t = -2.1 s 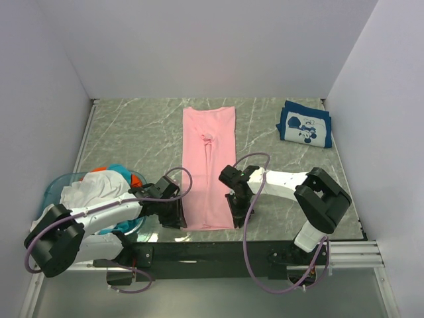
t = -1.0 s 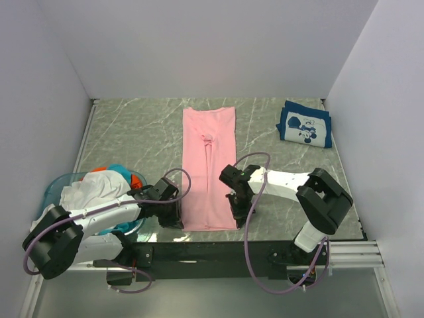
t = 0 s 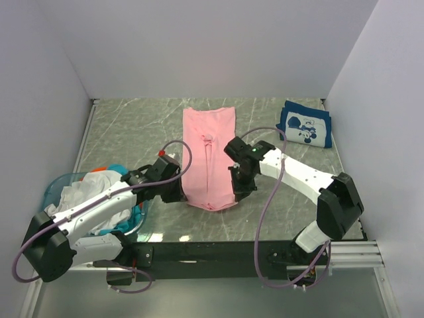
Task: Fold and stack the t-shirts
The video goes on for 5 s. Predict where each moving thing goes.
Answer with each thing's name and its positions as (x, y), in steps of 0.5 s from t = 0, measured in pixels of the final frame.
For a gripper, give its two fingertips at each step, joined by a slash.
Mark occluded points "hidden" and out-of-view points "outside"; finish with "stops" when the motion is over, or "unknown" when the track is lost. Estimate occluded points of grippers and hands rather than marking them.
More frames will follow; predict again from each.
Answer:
pink t-shirt: (209, 158) (209, 152) (210, 148) (210, 144) stops
robot's left gripper: (186, 199)/(186, 199) (183, 176)/(183, 176) (189, 153)/(189, 153) (188, 142)/(188, 142) (187, 141)/(187, 140) (177, 142)/(189, 135) (191, 154)/(204, 149) (193, 162)/(206, 156) (193, 163)/(206, 158) (190, 161)/(203, 157) (179, 175)/(193, 170)
robot's right gripper: (237, 200)/(237, 200) (236, 176)/(236, 176) (235, 157)/(235, 157) (233, 142)/(233, 142) (232, 137)/(235, 137) (230, 140)/(241, 142) (233, 148)/(243, 150) (231, 154)/(240, 155) (234, 163)/(241, 164) (235, 165)/(244, 166) (236, 168)/(243, 169)

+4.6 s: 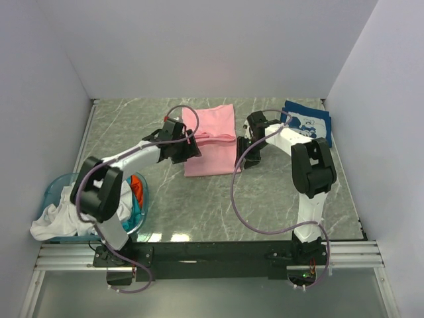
pink t-shirt: (211, 142) (211, 142) (211, 142) (212, 143) (214, 145) (217, 163) (217, 178) (217, 188) stops
robot's left gripper: (187, 160)/(200, 155) (179, 176)/(192, 171) (180, 179)/(190, 176) (185, 175)/(190, 173) (191, 173)/(191, 173) (188, 191)/(188, 191) (184, 203)/(184, 203) (179, 205)/(179, 205) (182, 193)/(182, 193) (182, 182)/(182, 182) (185, 176)/(185, 176)
robot's right gripper: (236, 166)/(244, 167) (237, 170)/(244, 171) (237, 173)/(241, 174) (237, 173)/(240, 174) (239, 175)/(239, 175) (248, 194)/(248, 194) (251, 205)/(251, 205) (252, 208)/(252, 208) (254, 193)/(254, 193) (252, 182)/(252, 182) (248, 174)/(248, 174)

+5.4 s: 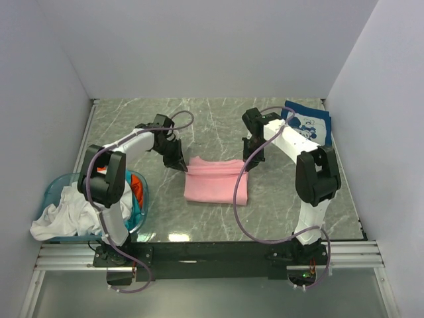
pink t-shirt: (216, 182) (218, 175) (221, 168) stops
robot's left gripper: (186, 170)/(186, 170) (190, 160)/(190, 160) (193, 152)/(196, 151) (185, 147)/(196, 142) (193, 157)/(204, 155) (195, 184)/(205, 182) (194, 183)/(205, 181) (201, 157)/(212, 154) (201, 169)/(211, 166) (198, 176)/(208, 172) (197, 155)/(209, 152)
robot's right gripper: (247, 170)/(247, 170) (249, 164)/(249, 164) (251, 157)/(252, 157) (240, 144)/(256, 147) (237, 169)/(252, 172) (229, 179)/(244, 182) (231, 181)/(247, 184) (233, 158)/(248, 162) (224, 157)/(238, 163) (231, 147)/(244, 154) (239, 159)/(253, 166)

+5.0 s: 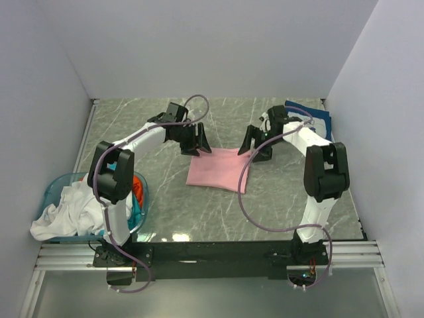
pink t-shirt: (219, 168) (217, 168) (217, 168) (223, 165) (238, 151) (263, 139) (278, 131) (292, 124) (300, 119) (305, 118) (308, 120)
robot's left gripper: (199, 155)/(210, 152) (191, 164)/(199, 161) (193, 168)/(195, 167) (192, 168)/(201, 164) (186, 165)/(197, 161) (183, 168)/(195, 164) (182, 170)/(194, 165) (182, 170)/(194, 165) (182, 170)/(194, 165) (182, 171)/(193, 166) (182, 168)/(194, 163)
robot's right gripper: (238, 154)/(252, 161) (239, 171)/(252, 178) (236, 171)/(244, 177) (243, 172)/(244, 173) (259, 150)/(260, 150) (283, 136)/(284, 136) (297, 124)/(298, 124) (312, 116)/(313, 116) (317, 113)/(318, 113) (330, 114)/(331, 115) (322, 115)/(337, 119)

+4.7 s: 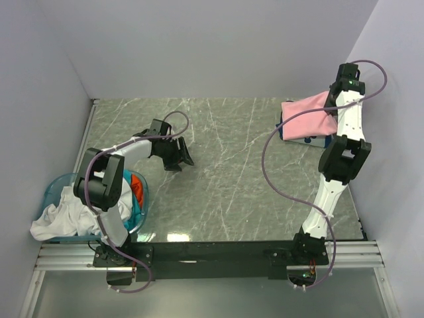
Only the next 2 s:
robot's left gripper: (182, 169)/(193, 164) (181, 163)/(193, 158) (178, 149)/(190, 145) (168, 150)/(182, 146) (156, 159)/(170, 153)
robot's right gripper: (330, 114)/(331, 115) (321, 116)/(339, 122) (305, 107)/(326, 112) (258, 149)/(277, 152) (250, 167)/(269, 169)

